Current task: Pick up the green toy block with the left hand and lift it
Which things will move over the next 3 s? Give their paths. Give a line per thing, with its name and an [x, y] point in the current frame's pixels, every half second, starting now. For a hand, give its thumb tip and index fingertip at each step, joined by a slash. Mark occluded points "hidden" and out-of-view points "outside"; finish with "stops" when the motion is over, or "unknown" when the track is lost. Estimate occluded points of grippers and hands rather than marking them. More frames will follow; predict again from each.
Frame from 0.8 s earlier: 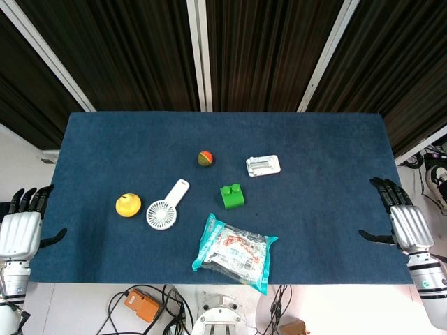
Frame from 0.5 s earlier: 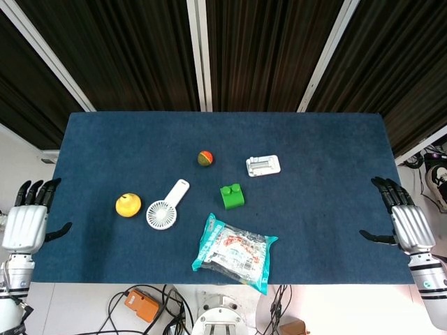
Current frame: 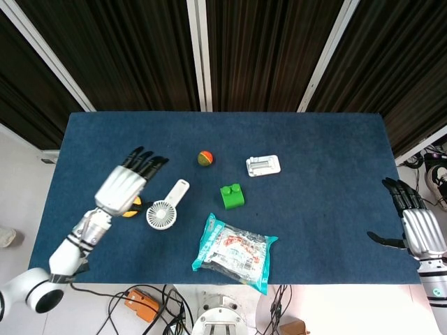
green toy block: [232, 196] [232, 196] [232, 196] [233, 193] [213, 165] [175, 157] [165, 158]
left robot hand: [152, 204]/[168, 160] [216, 209]/[242, 175] [228, 208]/[247, 186] [226, 203]/[245, 180] [205, 178]/[220, 150] [170, 171]/[180, 143] [159, 173]/[170, 135]

